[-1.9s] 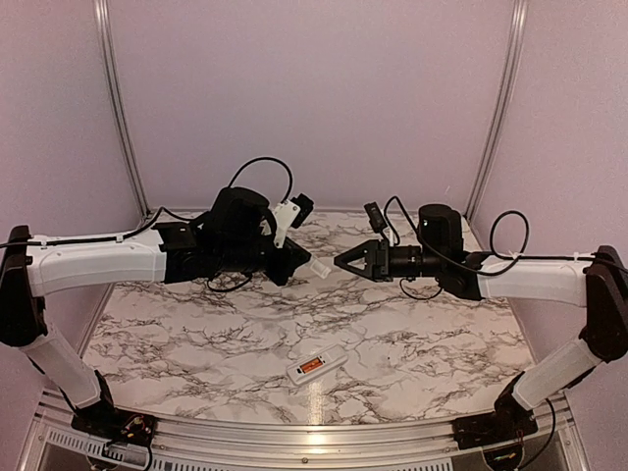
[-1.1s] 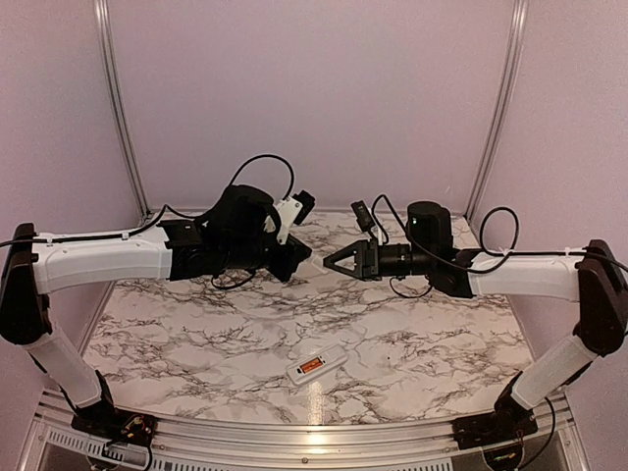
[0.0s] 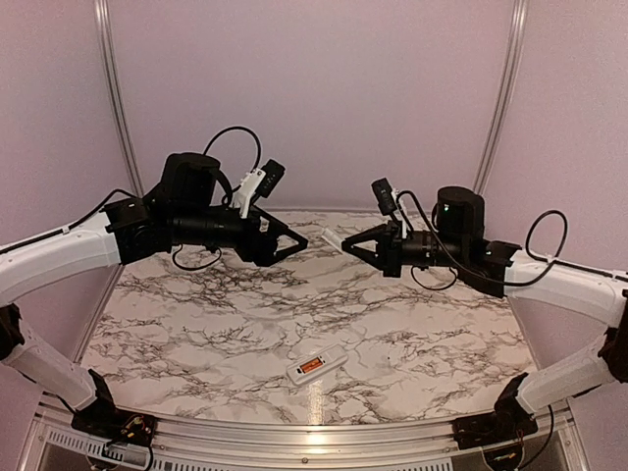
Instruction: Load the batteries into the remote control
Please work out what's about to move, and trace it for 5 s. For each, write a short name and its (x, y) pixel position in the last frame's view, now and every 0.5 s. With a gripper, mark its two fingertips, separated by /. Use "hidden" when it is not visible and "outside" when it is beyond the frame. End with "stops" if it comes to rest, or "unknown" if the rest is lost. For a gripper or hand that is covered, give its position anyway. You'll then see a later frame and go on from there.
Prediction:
white battery cover: (334, 240) (310, 288) (304, 318) (304, 334) (302, 338) (302, 334) (301, 331) (289, 333) (299, 346) (309, 354) (315, 358)
robot's left gripper: (287, 231)/(307, 245) (289, 275)/(294, 283) (279, 307)/(282, 314) (288, 332)/(291, 338) (291, 337)/(293, 340) (292, 337)/(293, 339) (290, 328)/(293, 332) (272, 329)/(277, 336) (282, 349)/(288, 358) (296, 355)/(301, 364) (299, 358)/(304, 367)
robot's right gripper: (343, 246)/(343, 246) (323, 293)/(324, 292) (312, 321)/(312, 320) (311, 326)/(311, 325) (309, 329)/(309, 328) (309, 330)/(309, 329) (314, 319)/(317, 292) (355, 263)/(374, 237) (357, 281)/(374, 275) (353, 299)/(368, 298) (352, 310)/(365, 310)

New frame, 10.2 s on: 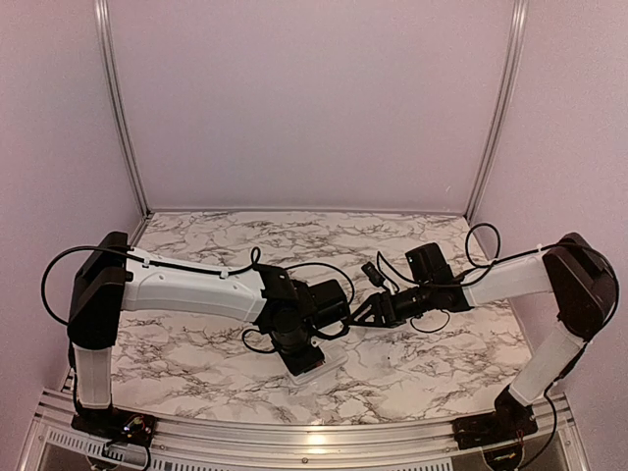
robot's left gripper: (300, 360)/(306, 368) (301, 363)/(306, 371) (300, 361)/(306, 369) (300, 361)/(307, 370) (299, 359)/(308, 371) (296, 348)/(315, 371) (286, 349)/(311, 381) (293, 354)/(311, 382) (291, 359)/(305, 384) (288, 359)/(299, 382) (284, 339)/(295, 363)

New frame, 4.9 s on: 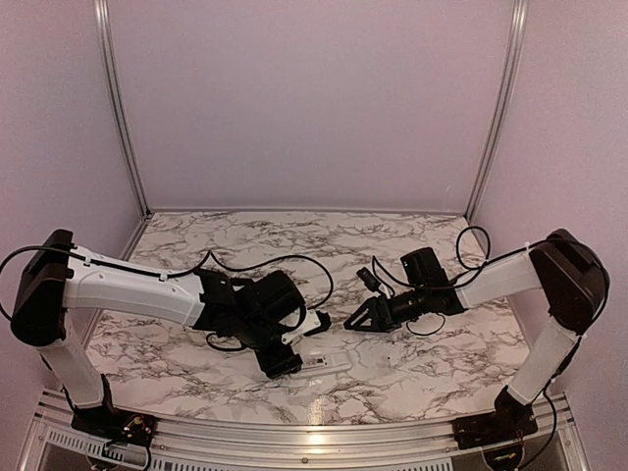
robot's left gripper: (286, 343)/(298, 369) (282, 336)/(292, 352) (283, 344)/(293, 359) (288, 345)/(298, 360) (291, 346)/(300, 361) (291, 343)/(300, 359) (293, 348)/(303, 363) (284, 332)/(305, 357) (254, 323)/(288, 335) (263, 346)/(297, 349) (273, 356)/(301, 358)
robot's right gripper: (346, 326)/(355, 328) (341, 330)/(350, 330) (341, 330)/(350, 331) (342, 332)/(351, 332) (342, 331)/(351, 331) (341, 329)/(350, 329) (342, 320)/(350, 319) (349, 308)/(354, 306) (319, 338)/(326, 336) (300, 360)/(314, 361) (298, 360)/(314, 362)

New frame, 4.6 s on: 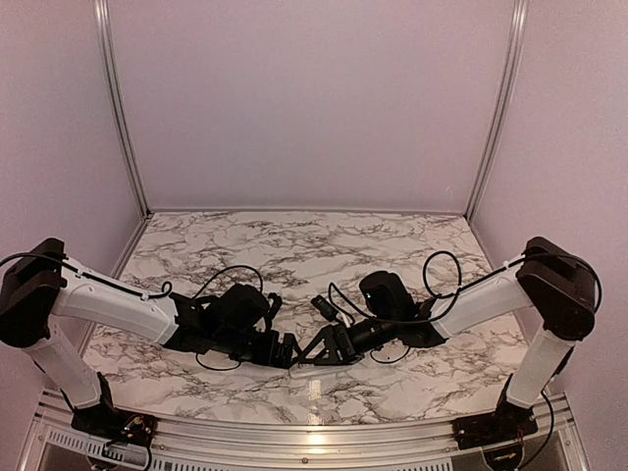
white battery cover: (308, 363) (308, 363) (308, 363) (308, 363) (308, 363) (308, 363) (308, 363) (308, 363) (308, 363) (308, 361) (311, 333)
white remote control: (320, 364) (320, 364) (320, 364) (320, 364) (320, 364) (320, 364) (320, 364) (320, 364) (320, 364) (320, 362) (323, 333)
robot's left gripper: (268, 353)/(302, 356) (273, 357)/(299, 359) (278, 359)/(301, 361) (281, 361)/(300, 364) (284, 362)/(298, 363) (281, 361)/(295, 363) (261, 318)/(294, 331) (287, 321)/(307, 354) (305, 343)/(313, 376) (307, 357)/(311, 377) (307, 340)/(313, 358)
robot's right gripper: (299, 360)/(315, 362) (298, 359)/(314, 361) (300, 360)/(314, 362) (300, 360)/(314, 362) (300, 360)/(314, 362) (301, 360)/(314, 362) (302, 342)/(314, 339) (373, 268)/(388, 256) (374, 287)/(394, 275) (369, 302)/(387, 287) (370, 298)/(383, 281)

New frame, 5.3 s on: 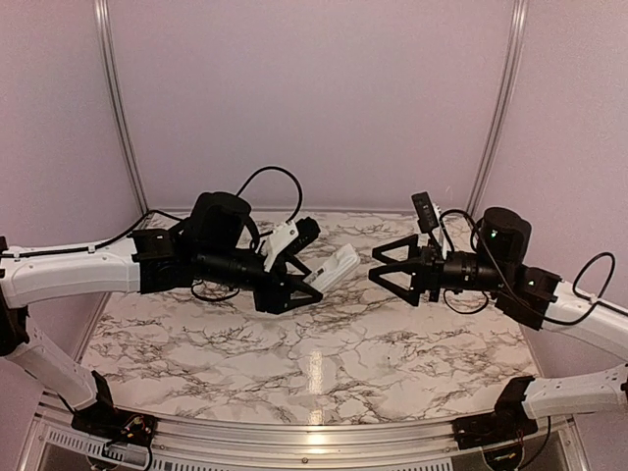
white battery cover: (318, 276) (315, 262) (314, 259) (313, 258) (314, 260) hidden hidden hidden hidden hidden hidden
white remote control: (329, 274) (328, 256) (327, 251) (325, 249) (319, 250) (321, 299) (319, 324) (317, 336) (313, 341) (305, 344) (306, 344)
robot's left gripper: (313, 279)/(320, 298) (317, 266)/(321, 286) (319, 264)/(320, 283) (319, 264)/(320, 281) (298, 240)/(317, 263) (238, 225)/(271, 233) (229, 247)/(261, 255) (225, 254)/(256, 261) (220, 254)/(251, 261) (218, 257)/(249, 265) (223, 251)/(254, 258)
robot's right gripper: (370, 274)/(374, 253) (352, 257)/(343, 231) (335, 258)/(327, 236) (326, 251)/(320, 237) (316, 238)/(320, 234) (312, 278)/(326, 281) (308, 307)/(325, 310) (305, 321)/(323, 325) (303, 327)/(321, 333) stops

